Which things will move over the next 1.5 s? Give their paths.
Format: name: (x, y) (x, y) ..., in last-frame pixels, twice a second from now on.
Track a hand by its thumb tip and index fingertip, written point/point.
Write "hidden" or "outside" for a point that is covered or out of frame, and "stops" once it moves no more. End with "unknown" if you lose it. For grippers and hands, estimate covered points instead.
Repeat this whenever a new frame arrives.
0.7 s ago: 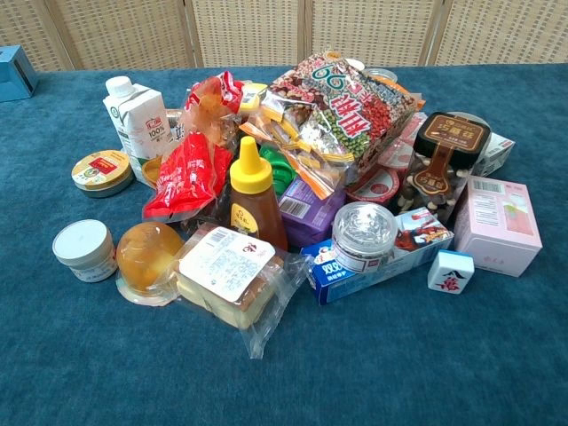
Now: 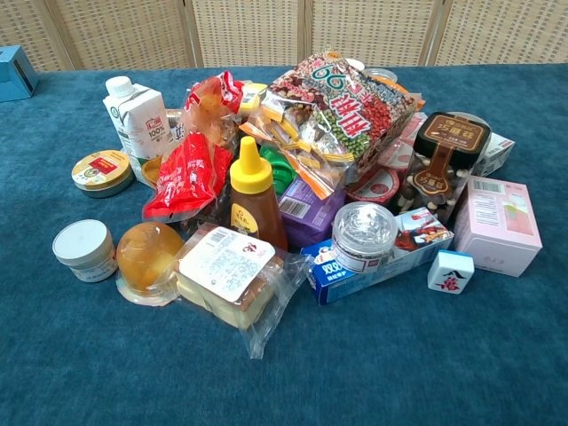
five-fingered robot hand: outside (37, 275)/(97, 174) (83, 285)/(132, 203) (96, 290)/(135, 229)

